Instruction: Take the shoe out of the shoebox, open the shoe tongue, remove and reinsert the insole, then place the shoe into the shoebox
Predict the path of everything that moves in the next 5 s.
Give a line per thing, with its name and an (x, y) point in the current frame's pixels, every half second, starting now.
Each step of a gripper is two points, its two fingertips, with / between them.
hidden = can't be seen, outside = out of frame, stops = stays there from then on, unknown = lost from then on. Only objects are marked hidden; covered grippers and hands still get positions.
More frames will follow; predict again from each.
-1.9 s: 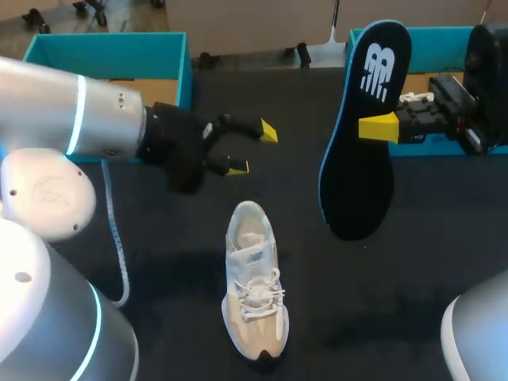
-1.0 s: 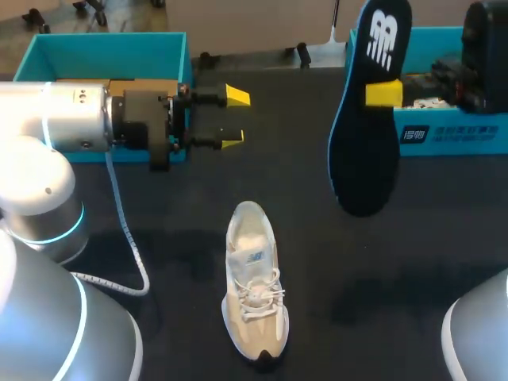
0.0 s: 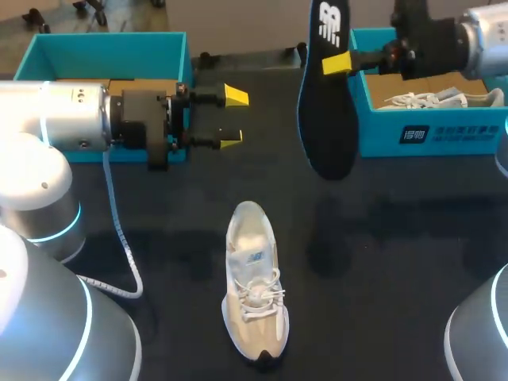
black and blue insole: (328, 82) (318, 91) (310, 96) (304, 98) (298, 100) (289, 109) stops
robot's left gripper: (247, 101)/(241, 135) (247, 101)/(241, 134) (247, 101)/(241, 135) (247, 101)/(242, 135) (250, 103)/(244, 136) (262, 106)/(255, 139) (269, 102)/(262, 135) (278, 100)/(272, 131) (283, 105)/(280, 121) (283, 107)/(281, 117) (283, 109)/(282, 114)
robot's right gripper: (324, 69)/(323, 70) (315, 65)/(315, 65) (305, 76)/(305, 77) (298, 80)/(298, 81) (291, 80)/(291, 81) (280, 88)/(280, 89) stops

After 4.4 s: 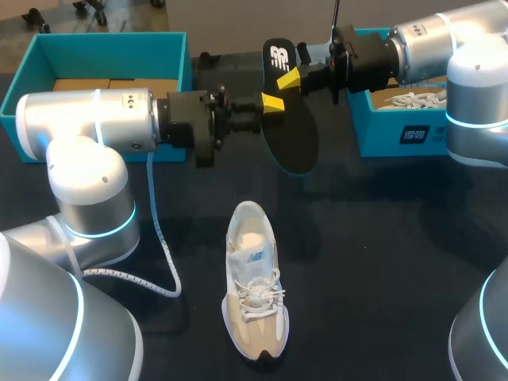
black and blue insole: (287, 108) (287, 109) (286, 111) (279, 116) (248, 130) (236, 125) (239, 113) (233, 102) (236, 96) (237, 98) (239, 108)
robot's left gripper: (283, 106)/(281, 117) (283, 109)/(281, 115) (284, 110)/(284, 112) (276, 115)/(276, 117) (242, 127)/(242, 130) (233, 126)/(233, 129) (235, 111)/(235, 114) (228, 103)/(228, 106) (232, 97)/(232, 99) (232, 94)/(232, 95) (233, 93)/(232, 92)
robot's right gripper: (279, 87)/(279, 88) (279, 87)/(279, 88) (279, 87)/(279, 88) (283, 78)/(285, 95) (308, 80)/(312, 108) stops

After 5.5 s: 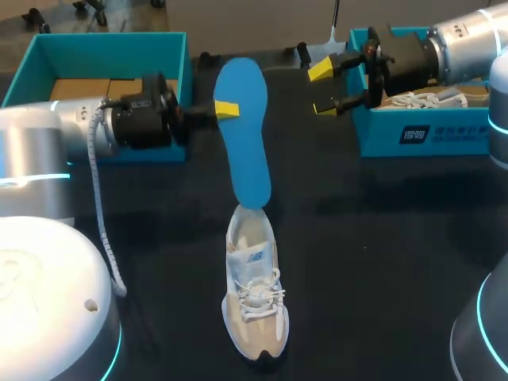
black and blue insole: (245, 130) (248, 148) (256, 151) (262, 148) stops
robot's left gripper: (238, 112)/(238, 111) (242, 129)/(242, 127) (251, 131)/(251, 129) (256, 129)/(256, 127) stops
robot's right gripper: (310, 79)/(315, 108) (310, 79)/(315, 108) (309, 83)/(315, 113) (295, 76)/(314, 109) (267, 36)/(304, 68) (241, 41)/(292, 58) (216, 57)/(272, 60) (204, 63)/(259, 62) (231, 56)/(285, 62) (262, 66)/(311, 82) (273, 70)/(311, 98)

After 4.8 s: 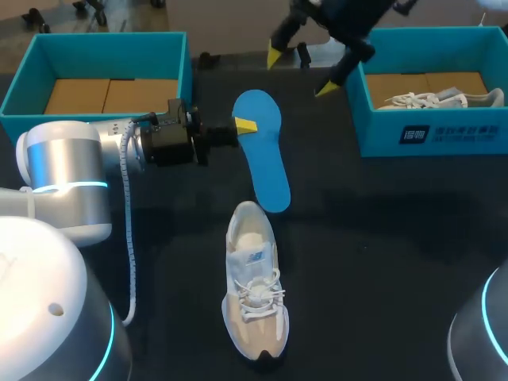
black and blue insole: (262, 148) (261, 147) (259, 145) (258, 144) (234, 122) (229, 112) (217, 102) (217, 101) (214, 99) (212, 98) (211, 102)
robot's left gripper: (256, 129)/(256, 127) (256, 129)/(256, 127) (256, 129)/(256, 127) (252, 125)/(252, 123) (228, 111)/(228, 111) (225, 111)/(224, 112) (213, 108)/(212, 110) (210, 105)/(209, 108) (203, 111)/(203, 114) (207, 96)/(207, 99) (206, 100)/(205, 103)
robot's right gripper: (270, 68)/(313, 92) (278, 77)/(308, 108) (283, 81)/(298, 118) (287, 88)/(297, 126) stops

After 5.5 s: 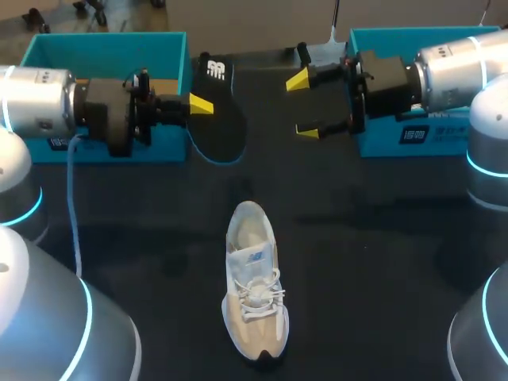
black and blue insole: (217, 112) (221, 115) (227, 116) (233, 115) (236, 114) (238, 115) stops
robot's left gripper: (212, 111)/(212, 113) (216, 115)/(216, 118) (220, 117)/(220, 119) (229, 116)/(229, 118) (231, 115)/(231, 117) (233, 116)/(233, 118) (234, 116)/(234, 118) (233, 117)/(233, 119) (232, 117)/(232, 119) (232, 116)/(232, 118) (232, 112)/(232, 125)
robot's right gripper: (287, 90)/(296, 128) (266, 104)/(273, 141) (257, 103)/(265, 139) (241, 108)/(249, 141) (240, 116)/(245, 139) (241, 121)/(244, 136) (241, 125)/(243, 135) (240, 128)/(242, 137) (238, 129)/(240, 136) stops

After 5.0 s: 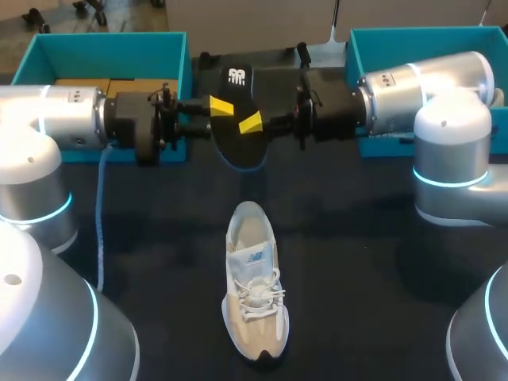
black and blue insole: (239, 118) (247, 114) (253, 115) (254, 118) (262, 121) (265, 129) (266, 139) (267, 149) (264, 152) (261, 155) (260, 160)
robot's left gripper: (232, 112)/(232, 125) (211, 112)/(206, 154) (206, 121)/(199, 168) (202, 130)/(190, 179) (208, 166)/(200, 217) (204, 181)/(199, 231) (187, 204)/(185, 248) (192, 213)/(188, 256) (206, 213)/(200, 254) (212, 222)/(208, 262) (216, 218)/(213, 258)
robot's right gripper: (240, 131)/(241, 133) (252, 134)/(252, 135) (256, 136)/(257, 136) (257, 144)/(257, 145) (262, 143)/(262, 143) (269, 155)/(270, 156) (262, 167)/(262, 167) (264, 171)/(264, 171) (263, 178)/(263, 178) (259, 181)/(259, 181) (255, 186)/(255, 186)

